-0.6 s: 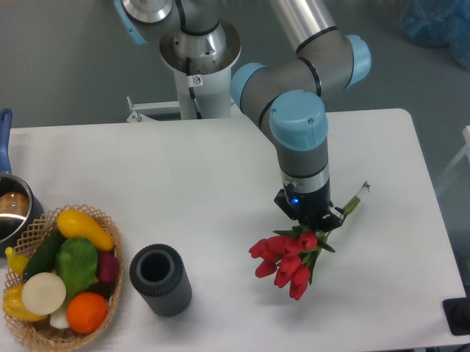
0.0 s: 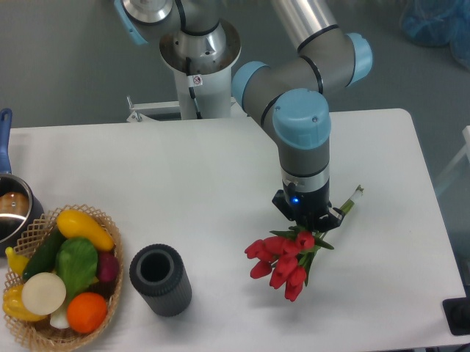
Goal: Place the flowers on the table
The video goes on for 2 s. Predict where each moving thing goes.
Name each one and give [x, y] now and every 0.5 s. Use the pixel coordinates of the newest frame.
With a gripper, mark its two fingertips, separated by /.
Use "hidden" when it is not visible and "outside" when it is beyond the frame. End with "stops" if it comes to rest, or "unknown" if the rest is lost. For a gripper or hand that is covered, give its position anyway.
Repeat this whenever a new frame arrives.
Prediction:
bunch of red tulips: [297, 248] [284, 252] [278, 258] stops
black robot gripper: [303, 230]/[314, 233] [295, 235]/[305, 239] [279, 239]/[298, 246] [289, 231]/[321, 244] [299, 224]/[344, 241]

